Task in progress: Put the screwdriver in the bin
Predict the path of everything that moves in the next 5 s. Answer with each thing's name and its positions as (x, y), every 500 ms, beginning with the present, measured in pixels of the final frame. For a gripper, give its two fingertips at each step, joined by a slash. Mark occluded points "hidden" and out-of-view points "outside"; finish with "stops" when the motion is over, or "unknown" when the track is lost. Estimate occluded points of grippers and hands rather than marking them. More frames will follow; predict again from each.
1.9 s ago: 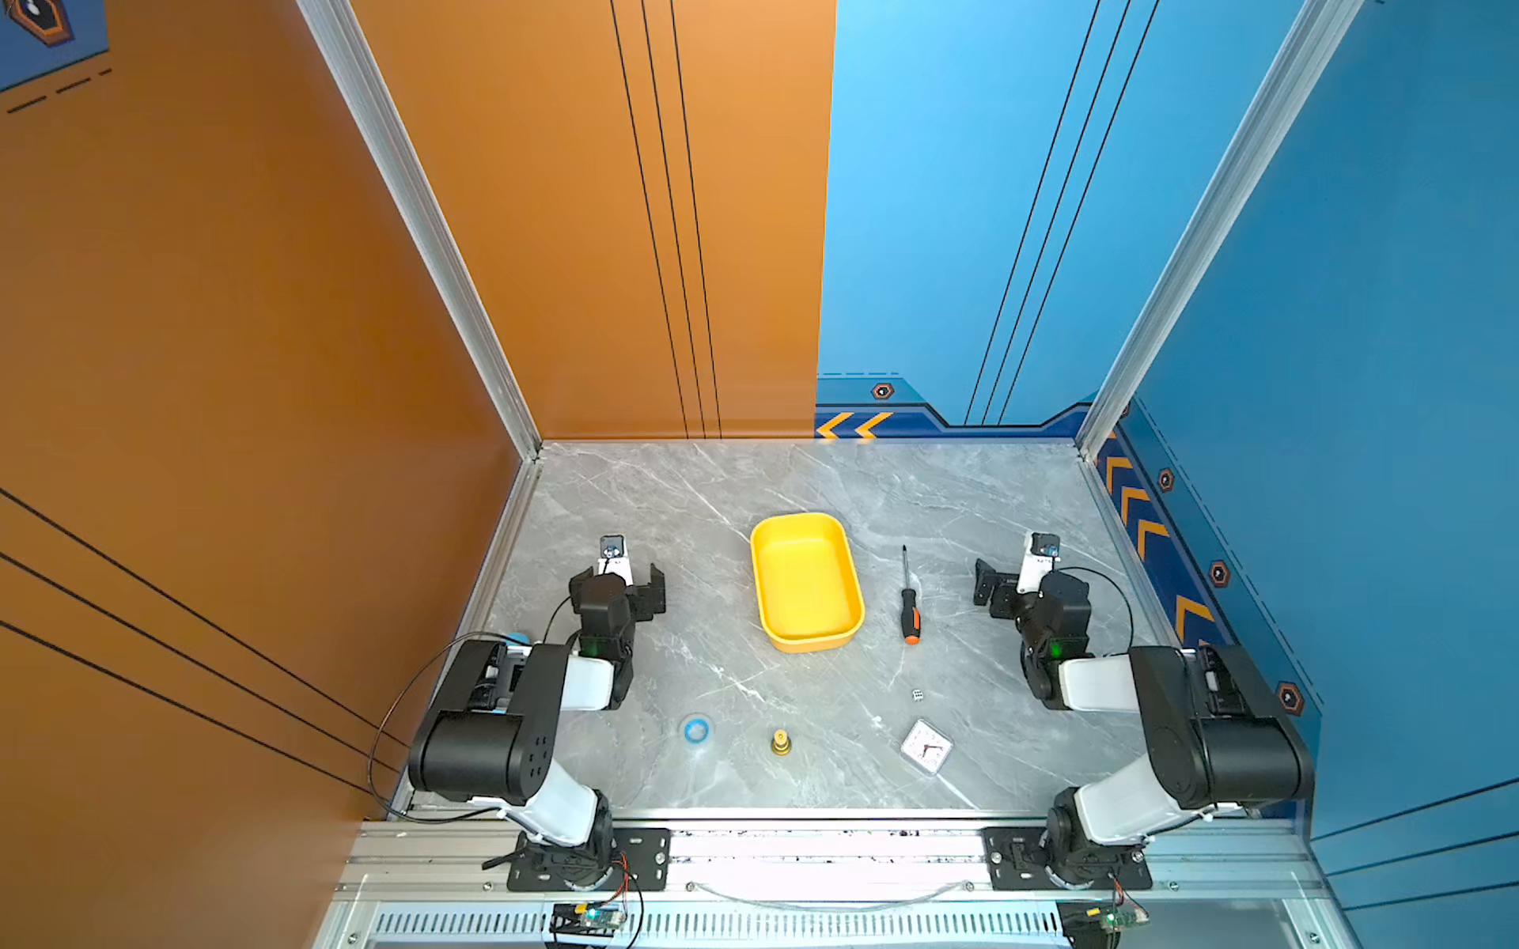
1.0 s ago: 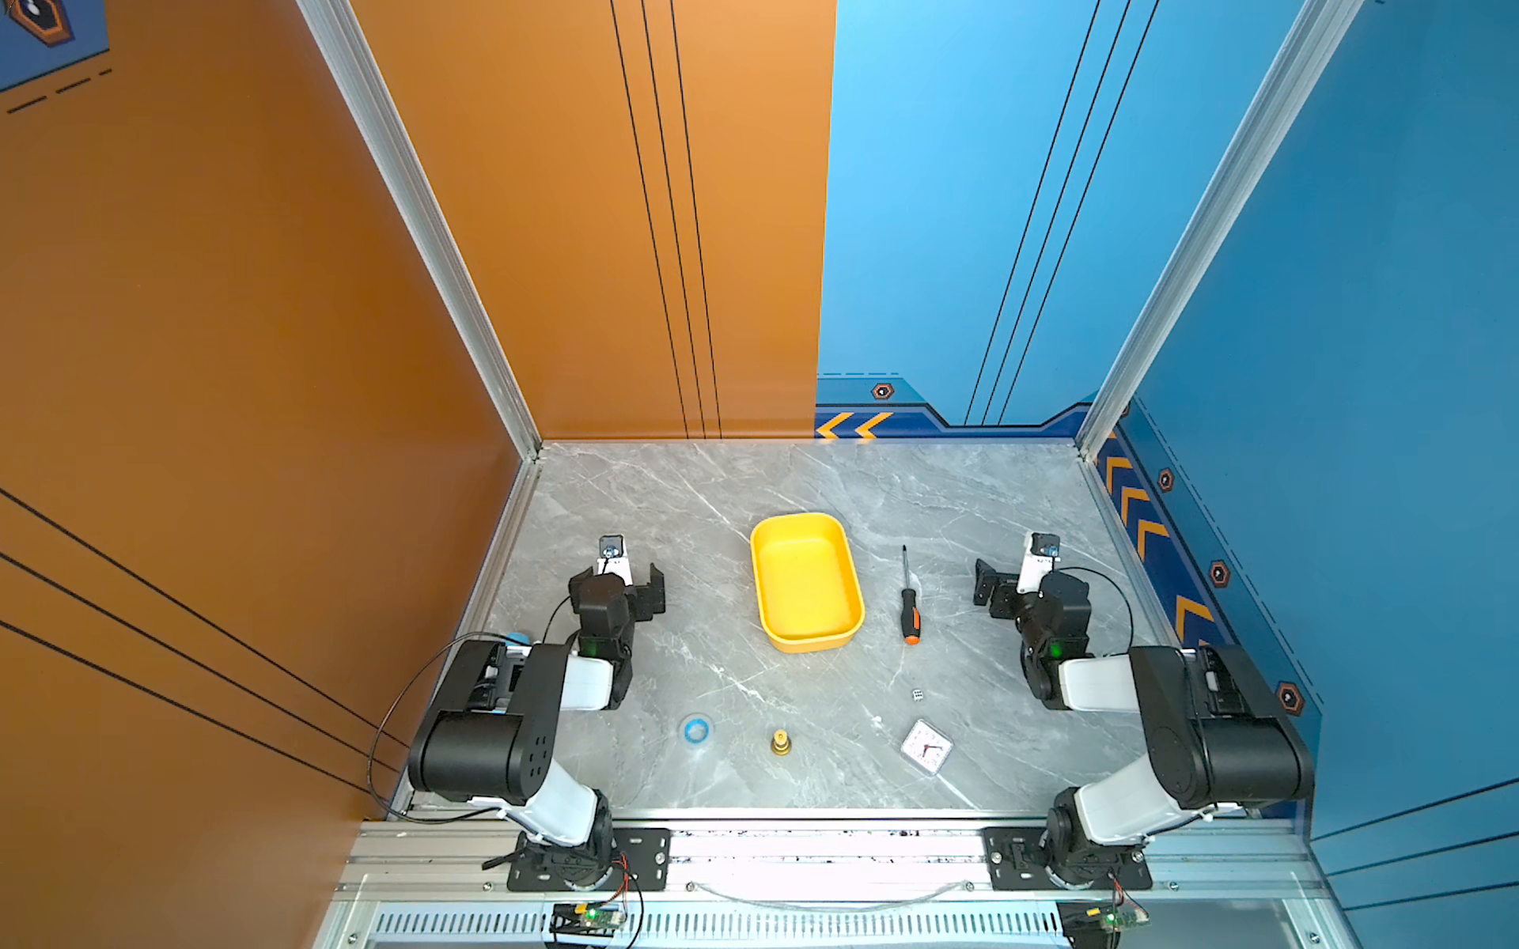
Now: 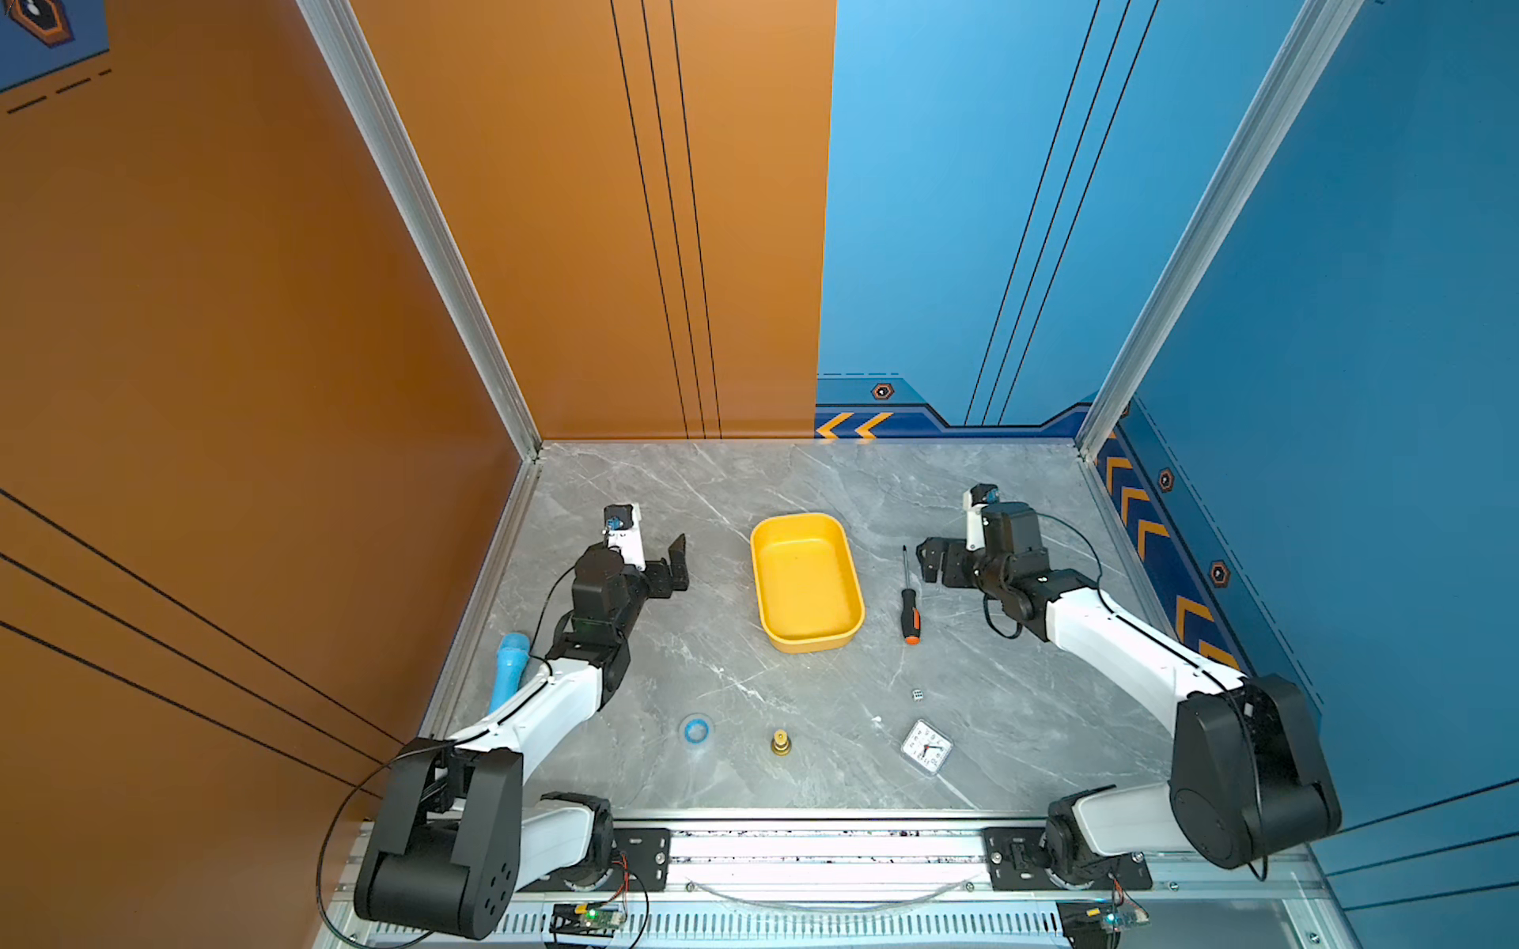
black and orange screwdriver: (909, 603) (909, 603) (909, 603) (905, 592) (894, 564) (883, 537) (827, 552) (812, 572) (811, 583) (809, 593) (809, 595)
left gripper: (629, 536)/(684, 534) (643, 539)/(694, 543) (656, 542)/(704, 552) (667, 543)/(711, 558) (673, 542)/(716, 560) (680, 541)/(721, 562) (687, 545)/(727, 562) (694, 557)/(733, 569) (698, 565)/(733, 577) stops
right gripper: (916, 548)/(968, 543) (908, 576)/(951, 571) (900, 605)/(934, 598) (892, 611)/(918, 605) (883, 586)/(905, 580) (875, 560)/(893, 555) (820, 576)/(837, 573) (804, 595)/(821, 593) (802, 604)/(819, 602) stops

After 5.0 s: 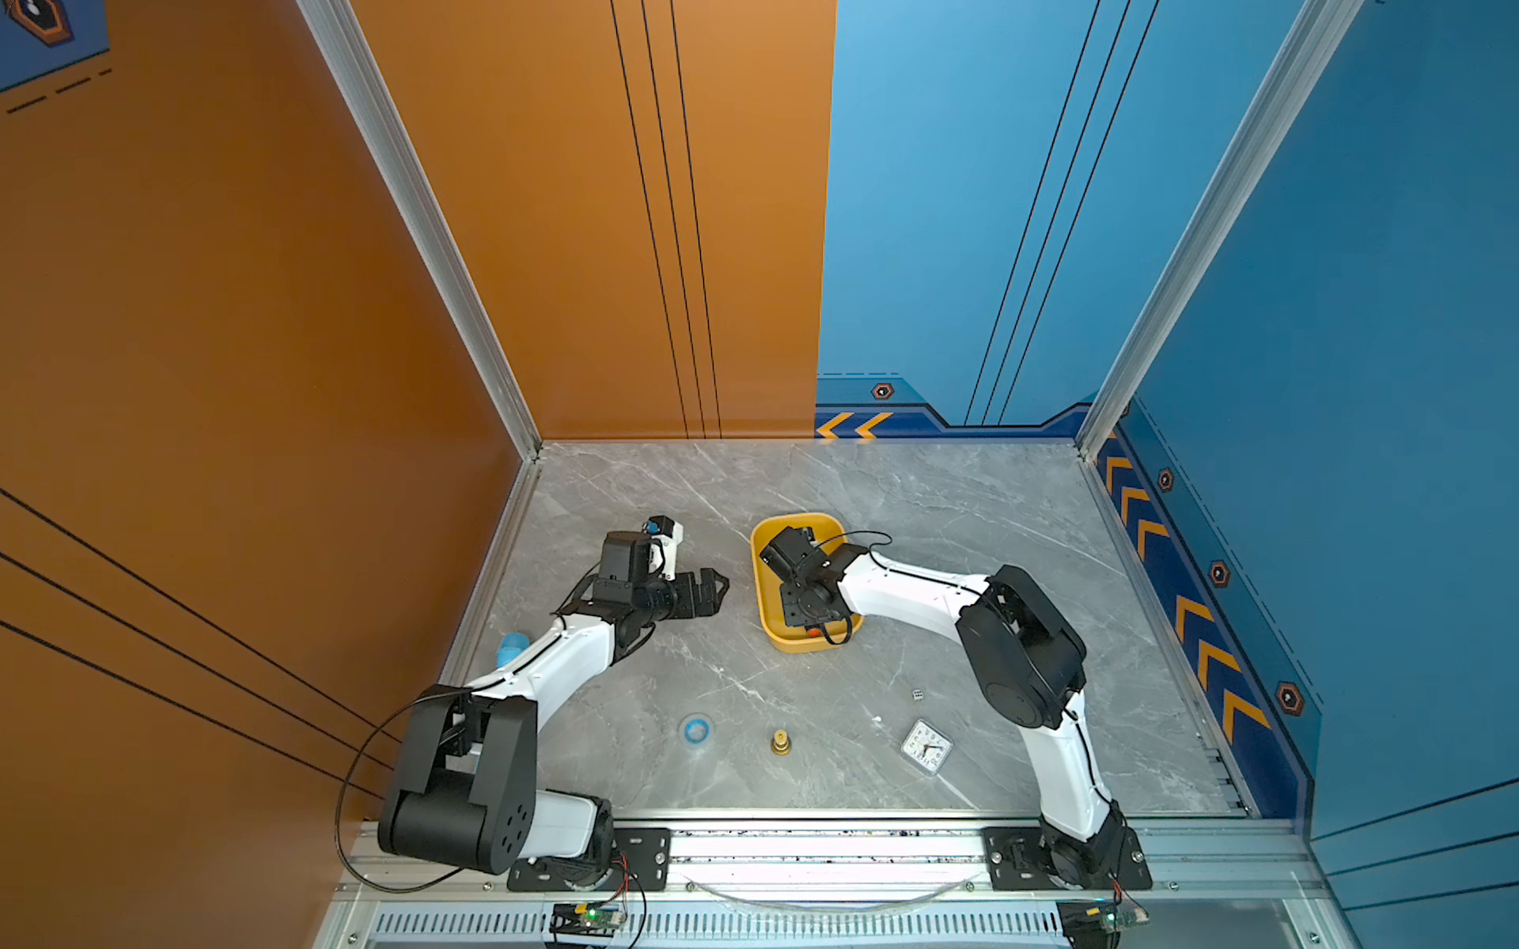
left gripper: (698, 569)/(731, 581) (698, 569)/(731, 581) (698, 569)/(731, 581) (693, 565)/(731, 577) (671, 551)/(712, 561) (638, 546)/(688, 549) (612, 563)/(669, 564) (601, 571)/(662, 572) stops
right gripper: (795, 612)/(828, 607) (788, 598)/(824, 591) (828, 577)/(857, 553) (904, 584)/(940, 562) (964, 563)/(1004, 559) (992, 555)/(1039, 559) (992, 558)/(1046, 563) (984, 561)/(1041, 565) stops

